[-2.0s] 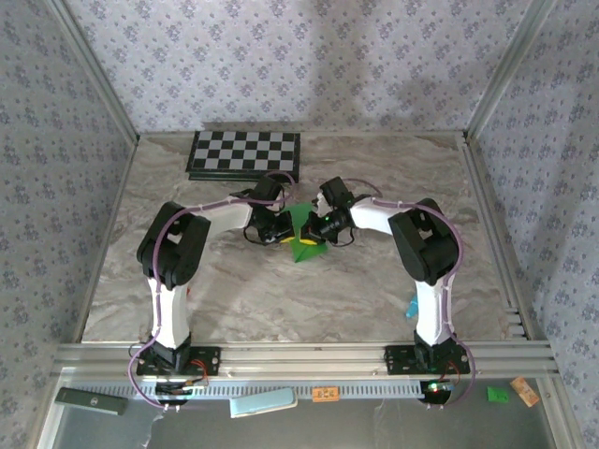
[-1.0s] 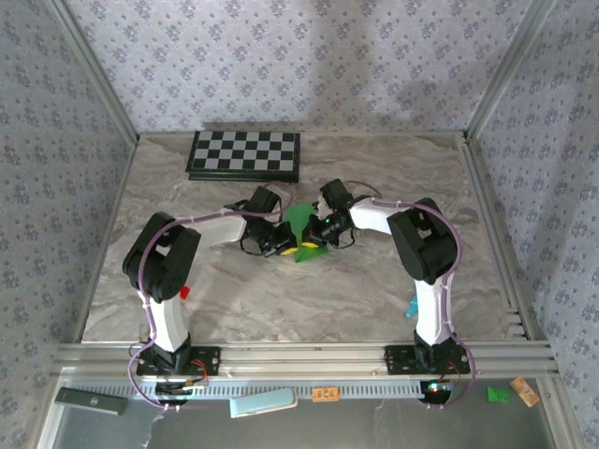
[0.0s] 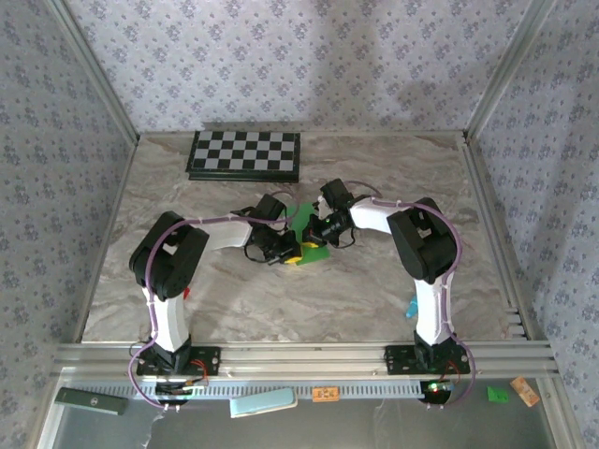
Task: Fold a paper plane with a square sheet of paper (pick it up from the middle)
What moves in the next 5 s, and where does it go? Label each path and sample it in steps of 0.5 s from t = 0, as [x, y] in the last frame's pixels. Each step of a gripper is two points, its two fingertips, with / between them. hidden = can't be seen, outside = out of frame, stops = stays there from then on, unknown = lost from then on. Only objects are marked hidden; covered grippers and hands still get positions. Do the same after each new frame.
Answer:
robot's left gripper: [299, 259]/[300, 258] [298, 264]/[298, 263] [283, 252]/[286, 251] [288, 249]/[289, 249] [288, 246]/[288, 246] [288, 247]/[288, 247] [287, 248]/[287, 248] [287, 248]/[287, 248] [290, 240]/[292, 239] [299, 239]/[300, 239] [300, 243]/[301, 243]
robot's right gripper: [304, 243]/[305, 243] [305, 244]/[305, 244] [299, 240]/[300, 240] [297, 236]/[297, 236] [296, 236]/[296, 236] [298, 235]/[298, 235] [302, 237]/[302, 237] [322, 218]/[322, 218] [315, 215]/[315, 215] [306, 234]/[307, 234] [306, 232]/[306, 232]

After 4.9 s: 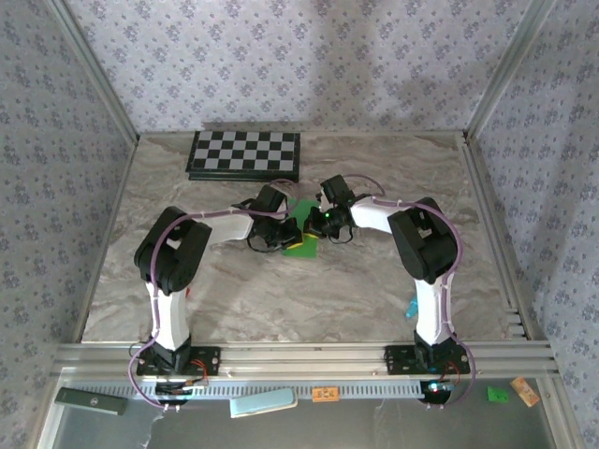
green sheet of paper: [300, 227] [300, 227] [301, 228] [302, 228] [305, 227] [306, 227] [306, 227] [305, 227] [305, 227] [302, 219] [286, 194]
robot's left gripper: [300, 243]/[301, 243] [299, 242]/[300, 241] [295, 245]/[295, 245] [281, 254]/[281, 254] [288, 231]/[291, 229] [295, 229]/[297, 228] [292, 227]/[293, 226] [291, 227]/[292, 227] [290, 228]/[292, 226] [254, 212]/[268, 199] [264, 203]/[274, 184]
robot's right gripper: [305, 232]/[306, 233] [306, 233]/[306, 233] [307, 234]/[308, 234] [308, 235]/[308, 235] [309, 221]/[315, 224] [319, 231]/[330, 239] [314, 226]/[322, 233] [308, 227]/[315, 232] [305, 225]/[307, 227] [304, 214]/[305, 214] [293, 189]/[293, 189]

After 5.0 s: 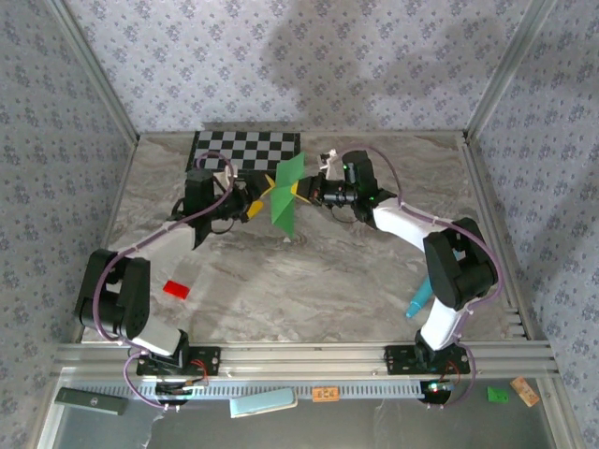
green sheet of paper: [286, 194] [285, 182] [285, 177] [285, 181] [262, 197] [251, 212] [254, 220] [255, 222] [255, 222] [279, 230] [296, 235]
robot's left gripper: [263, 203]/[274, 185] [276, 194]/[280, 182] [275, 190]/[276, 183] [274, 189]/[274, 188] [255, 200]/[256, 199] [242, 212]/[243, 212] [270, 225]/[283, 227] [235, 215]/[256, 207] [195, 230]/[220, 212] [199, 227]/[223, 209] [232, 235]/[252, 217]
robot's right gripper: [293, 190]/[293, 190] [291, 177]/[292, 178] [292, 176]/[292, 177] [293, 181]/[295, 183] [324, 183]/[339, 192] [346, 189]/[365, 200] [356, 194]/[373, 206] [305, 208]/[321, 215] [256, 223]/[269, 225] [278, 234]/[291, 233] [300, 237]/[309, 236]

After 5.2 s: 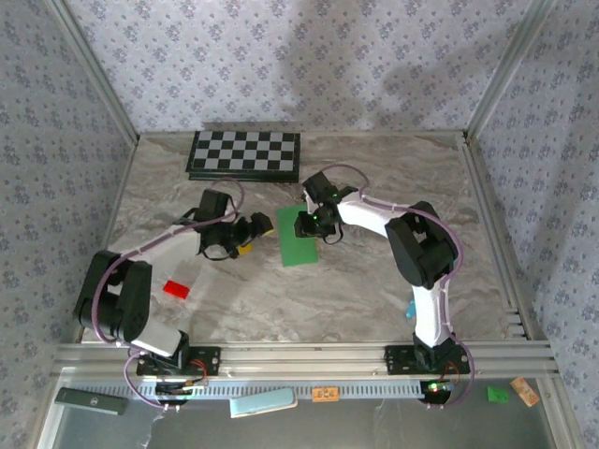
robot's left gripper: [252, 246]/[271, 229] [275, 256]/[283, 248] [282, 253]/[288, 247] [282, 252]/[288, 247] [289, 241]/[293, 237] [288, 243]/[290, 241] stops
robot's right gripper: [300, 234]/[308, 234] [304, 237]/[311, 238] [304, 237]/[311, 238] [304, 237]/[312, 238] [304, 237]/[312, 238] [303, 236]/[311, 237] [304, 226]/[329, 223] [298, 251]/[315, 231] [292, 262]/[303, 240] [292, 250]/[298, 240] [290, 251]/[295, 241]

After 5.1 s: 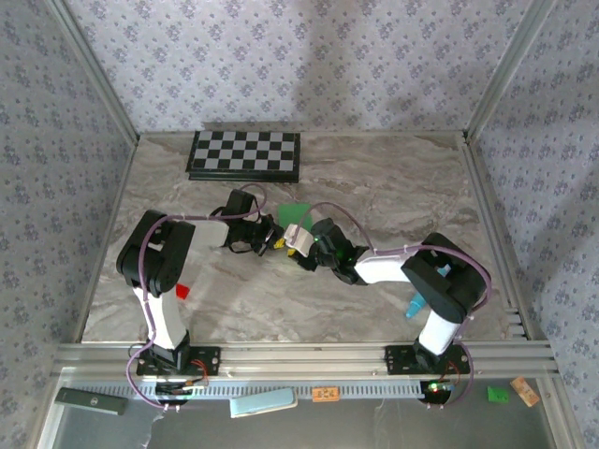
green sheet of paper: [296, 231] [292, 234] [287, 240] stops
robot's left gripper: [289, 240]/[289, 240] [264, 231]/[269, 223] [280, 228]/[284, 224] [282, 234]/[282, 234] [282, 234]/[282, 234] [283, 234]/[283, 234] [284, 234]/[284, 234] [284, 234]/[284, 234] [280, 229]/[285, 225] [278, 237]/[281, 233] [281, 247]/[282, 246]
robot's right gripper: [291, 250]/[295, 242] [291, 255]/[291, 255] [285, 260]/[285, 260] [286, 252]/[286, 252] [292, 250]/[293, 250] stops

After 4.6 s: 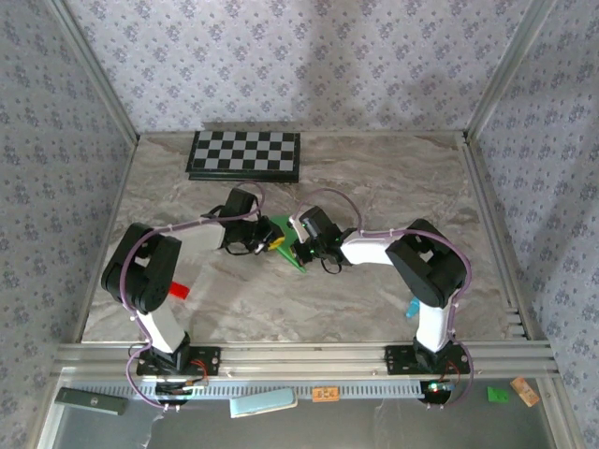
robot's left gripper: [280, 241]/[283, 238] [281, 247]/[283, 246] [285, 248]/[286, 247] [285, 252]/[285, 251] [284, 252]/[285, 252] [284, 252]/[285, 252] [285, 251]/[286, 251] [285, 251]/[286, 250] [286, 251]/[287, 249] [286, 246]/[287, 245] [286, 252]/[286, 252]
robot's right gripper: [295, 249]/[295, 249] [295, 248]/[295, 248] [295, 248]/[295, 248] [295, 248]/[295, 248] [295, 248]/[295, 247] [302, 233]/[311, 231] [294, 256]/[296, 256] [292, 261]/[294, 261] stops

